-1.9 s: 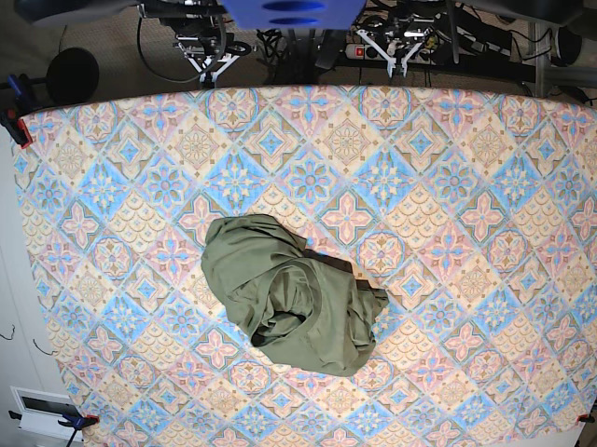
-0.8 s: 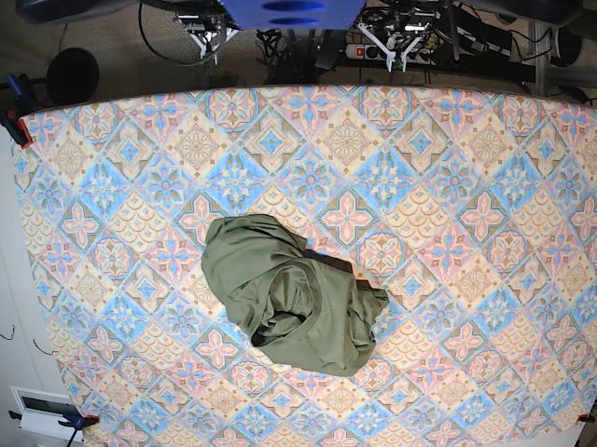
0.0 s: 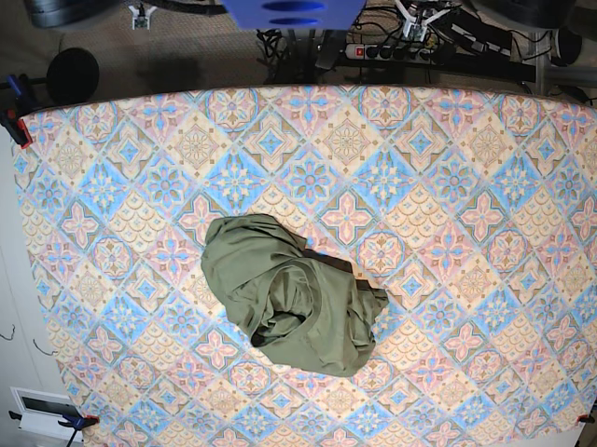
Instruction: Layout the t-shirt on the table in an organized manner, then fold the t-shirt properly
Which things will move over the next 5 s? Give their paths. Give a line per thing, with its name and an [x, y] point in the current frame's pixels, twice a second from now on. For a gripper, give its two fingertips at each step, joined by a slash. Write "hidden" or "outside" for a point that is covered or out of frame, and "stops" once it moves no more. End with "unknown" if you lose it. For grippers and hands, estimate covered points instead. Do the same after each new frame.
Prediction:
green t-shirt: [290, 295] [290, 295] [290, 295] [290, 295] [290, 295] [290, 295] [290, 295] [291, 296] [284, 293] [264, 285] [247, 277]
robot's left gripper: [404, 7]/[403, 7] [416, 26]/[415, 26] [425, 77]/[424, 77] [428, 127]/[428, 127] [421, 178]/[421, 178] [421, 174]/[421, 174] [422, 174]/[412, 173] [422, 174]/[412, 173] [422, 174]/[412, 173] [425, 190]/[414, 188] [420, 219]/[410, 219]
robot's right gripper: outside [100, 10]/[100, 10] [93, 69]/[93, 69] [170, 147]/[170, 147] [228, 214]/[228, 214] [267, 280]/[251, 285] [261, 300]/[242, 305] [258, 271]/[236, 276] [264, 295]/[262, 296] [169, 275]/[167, 275] [150, 217]/[146, 218]

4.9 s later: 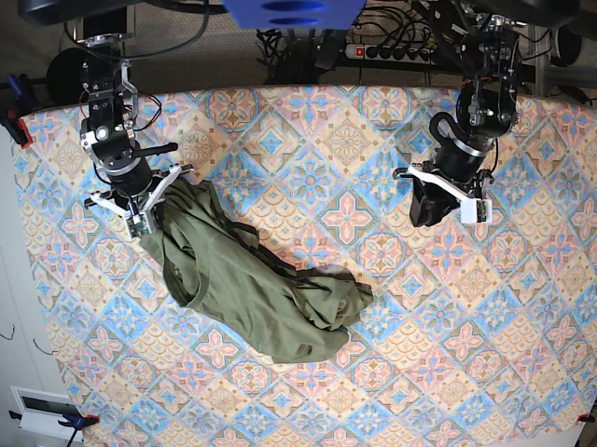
robot's right gripper: [157, 214]/[155, 215] [151, 245]/[130, 248] [194, 312]/[174, 313] [195, 304]/[178, 301] [211, 285]/[195, 281] [211, 327]/[205, 325] [212, 344]/[211, 344] [199, 328]/[177, 331] [207, 320]/[185, 321] [219, 297]/[198, 297] [221, 311]/[220, 311]

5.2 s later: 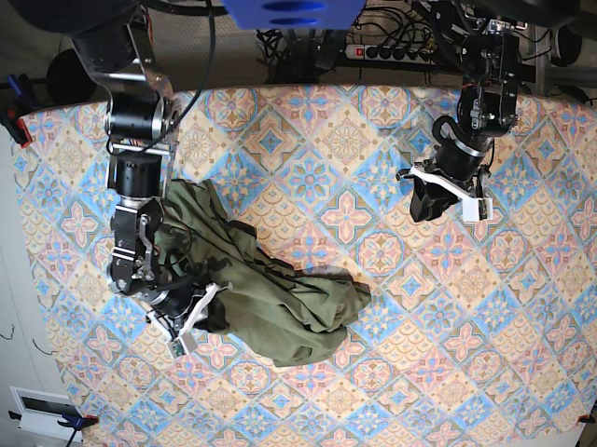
green t-shirt: [246, 277] [229, 282] [211, 242] [191, 215] [187, 210] [187, 210] [187, 210] [189, 215] [203, 217] [239, 205] [253, 200]
robot's left gripper: [419, 210]/[410, 211] [446, 224]/[437, 225] [456, 252]/[447, 254] [403, 267]/[382, 265] [371, 300]/[338, 282] [297, 300]/[267, 301] [278, 290]/[264, 297] [284, 310]/[283, 311] [353, 289]/[352, 290] [370, 171]/[369, 171] [377, 150]/[376, 151]
robot's right gripper: [219, 318]/[218, 318] [146, 308]/[145, 308] [93, 177]/[92, 177] [71, 117]/[66, 119] [60, 150]/[48, 152] [56, 175]/[43, 176] [54, 178]/[42, 180] [55, 184]/[42, 185] [79, 198]/[67, 200] [167, 212]/[150, 220] [202, 244]/[185, 256]

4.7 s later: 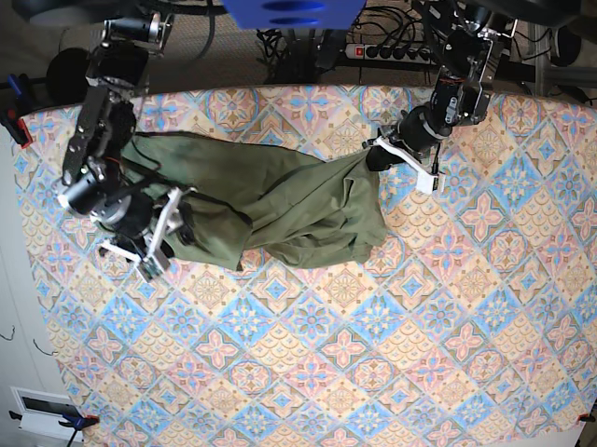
green t-shirt: [253, 200] [254, 199] [254, 198] [253, 196] [258, 193] [271, 191] stops
robot's left gripper: [368, 159]/[367, 159] [380, 149]/[379, 149] [381, 150]/[380, 150] [401, 166]/[400, 166] [423, 180]/[422, 180] [421, 178]/[420, 179] [430, 173]/[421, 177] [432, 174]/[423, 178] [456, 192]/[442, 206] [453, 203]/[441, 220] [400, 213]/[384, 228]
robot's right gripper: [188, 228]/[170, 239] [213, 258]/[198, 270] [230, 234]/[223, 242] [161, 261]/[161, 262] [101, 219]/[100, 220] [96, 180]/[92, 181] [142, 202]/[125, 214] [130, 162]/[113, 173] [132, 168]/[115, 177] [138, 167]/[121, 176] [174, 158]/[158, 170]

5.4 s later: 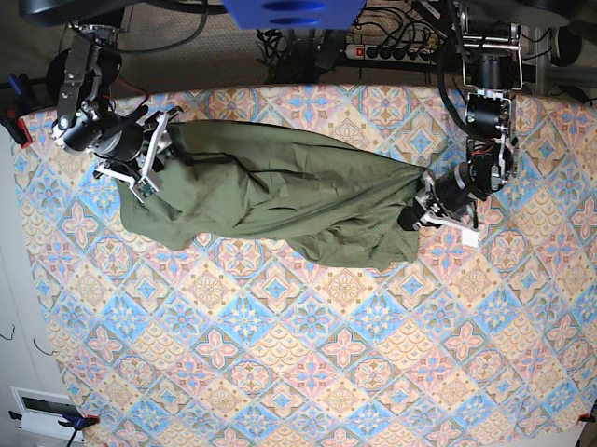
green t-shirt: [271, 191] [296, 191] [310, 185] [309, 185] [308, 186] [308, 187] [307, 188] [299, 200] [294, 234] [319, 247] [314, 239]
robot's left gripper: [398, 219]/[398, 219] [456, 203]/[456, 203] [466, 200]/[466, 200] [466, 195]/[465, 195] [468, 212]/[467, 212] [472, 231]/[472, 232] [471, 226]/[471, 227] [474, 246]/[473, 247] [469, 336]/[469, 337] [476, 311]/[475, 312] [461, 270]/[460, 270]
robot's right gripper: [175, 143]/[159, 154] [178, 140]/[160, 153] [180, 191]/[154, 209] [201, 182]/[183, 199] [164, 230]/[164, 230] [160, 215]/[148, 224] [175, 188]/[163, 200] [134, 229]/[133, 230] [56, 311]/[55, 311] [127, 260]/[117, 267] [189, 221]/[175, 237]

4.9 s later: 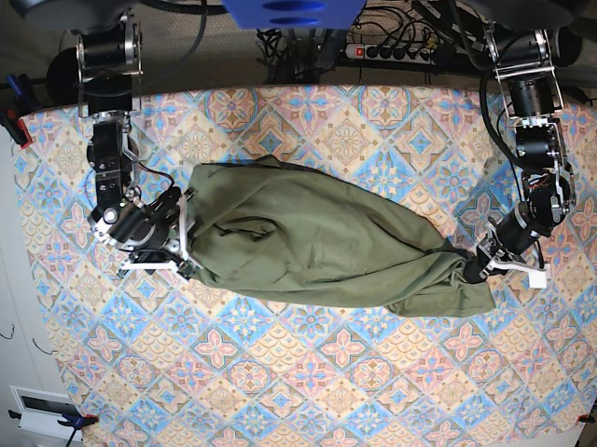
green t-shirt: [314, 239] [314, 239] [314, 239] [291, 258] [287, 350] [349, 394] [290, 291] [286, 273] [282, 255] [279, 244] [279, 244]
robot's left gripper: [463, 274]/[463, 274] [460, 260]/[459, 260] [459, 259]/[458, 259] [470, 280]/[470, 281] [473, 380]/[472, 381] [507, 416]/[507, 417] [465, 215]/[465, 215] [465, 169]/[462, 170] [477, 156]/[467, 160] [460, 142]/[445, 154] [439, 160]/[436, 166]
robot's right gripper: [180, 230]/[164, 246] [185, 237]/[170, 252] [183, 224]/[180, 228] [139, 288]/[138, 288] outside outside [119, 245]/[118, 246] [84, 171]/[83, 171] [83, 185]/[81, 186] [93, 185]/[91, 186] [92, 186]/[90, 187]

